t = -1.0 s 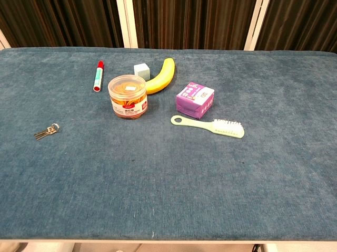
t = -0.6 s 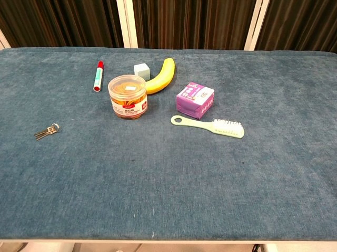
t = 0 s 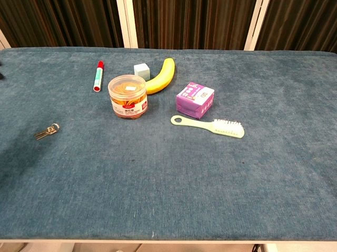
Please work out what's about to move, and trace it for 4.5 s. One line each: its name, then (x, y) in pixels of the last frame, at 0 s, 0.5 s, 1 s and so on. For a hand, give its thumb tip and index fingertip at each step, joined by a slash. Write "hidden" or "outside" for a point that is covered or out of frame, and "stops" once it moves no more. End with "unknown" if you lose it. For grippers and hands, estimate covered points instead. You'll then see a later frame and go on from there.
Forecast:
small keys on a ring: (47, 131) (47, 131) (47, 131) (47, 131) (47, 131) (48, 131) (48, 132) (47, 132) (46, 119) (42, 80)
left robot hand: outside (31, 124)/(56, 104) (55, 128)/(72, 115) (55, 132)/(66, 123) (55, 132)/(63, 126) (53, 131)/(57, 128) (53, 130)/(54, 128) (53, 128)/(53, 127) (51, 112)/(52, 111) (38, 70)/(42, 68)

